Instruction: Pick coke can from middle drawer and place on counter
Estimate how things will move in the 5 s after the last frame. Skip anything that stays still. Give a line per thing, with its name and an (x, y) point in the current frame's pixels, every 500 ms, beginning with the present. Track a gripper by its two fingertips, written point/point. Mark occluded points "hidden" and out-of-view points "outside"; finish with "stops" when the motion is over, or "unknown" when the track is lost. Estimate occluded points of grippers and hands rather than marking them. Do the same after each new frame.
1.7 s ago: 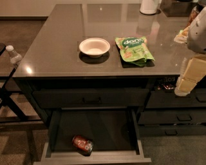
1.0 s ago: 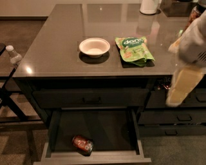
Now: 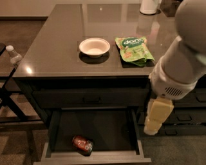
robot gripper with yellow fingers: (150, 132)/(151, 77) (132, 151)/(135, 95) (122, 161)/(127, 107) (115, 164)/(121, 114) (107, 164)/(113, 119) (98, 164)/(106, 122) (84, 164)/(94, 121) (83, 164)/(96, 125) (82, 164)/(95, 127) (80, 163)/(94, 128) (79, 161)/(93, 130)

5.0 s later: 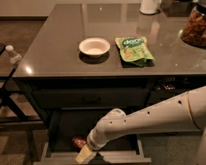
robot gripper with yellow fingers: (79, 161)/(93, 130) (77, 157)/(91, 130) (76, 155)/(90, 130) (76, 155)/(89, 131) (76, 154)/(89, 131) (76, 153)/(89, 130) (77, 152)/(89, 131) (77, 153)/(89, 131) (78, 154)/(89, 133) (79, 154)/(89, 135) (81, 149)/(87, 138)

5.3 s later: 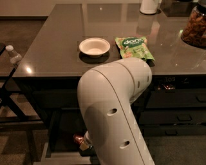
red coke can: (83, 141) (82, 141) (80, 141) (80, 138) (81, 137) (83, 135) (86, 133) (85, 130) (83, 126) (81, 121) (76, 115)
robot gripper with yellow fingers: (82, 148)/(87, 138) (81, 148)/(87, 138) (80, 148)/(86, 137) (79, 146)/(85, 135) (79, 145)/(87, 133) (81, 144)/(91, 132) (83, 143)/(95, 130) (82, 140)/(94, 127) (80, 137)/(92, 123) (78, 132)/(90, 118) (74, 126)/(86, 111)

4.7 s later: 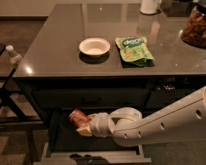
red coke can: (80, 120) (75, 112) (69, 105) (68, 104) (68, 95) (67, 85) (67, 80) (60, 68) (56, 61) (55, 58) (53, 55)
robot gripper with yellow fingers: (78, 130)/(89, 116) (72, 124)/(84, 109) (67, 117)/(79, 101) (67, 116)/(79, 100) (66, 107)/(78, 91) (64, 97)/(78, 81) (63, 92)/(77, 76) (57, 81)/(71, 65) (53, 74)/(67, 58) (51, 70)/(65, 56) (48, 67)/(63, 55)

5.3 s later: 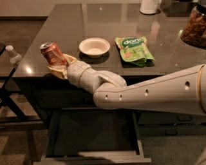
red coke can: (54, 56) (53, 52) (52, 48) (52, 48) (54, 47) (56, 49) (58, 52) (58, 52) (60, 53) (60, 55) (61, 56)
robot gripper with yellow fingers: (49, 67)/(64, 55) (47, 63)/(63, 52) (46, 59)/(61, 48) (46, 59)/(62, 49) (47, 57)/(63, 48) (49, 58)/(65, 49) (51, 62)/(68, 53) (51, 62)/(68, 53) (52, 63)/(69, 54) (53, 64)/(69, 55) (53, 65)/(70, 56)

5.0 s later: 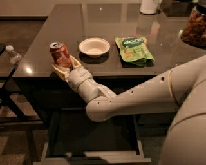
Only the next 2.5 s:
red coke can: (61, 56) (62, 57) (64, 57) (65, 58) stops
robot gripper with yellow fingers: (53, 65)/(70, 56) (54, 65)/(71, 57) (56, 65)/(73, 57) (52, 68)/(78, 56) (48, 71)/(83, 56) (45, 73)/(86, 55)

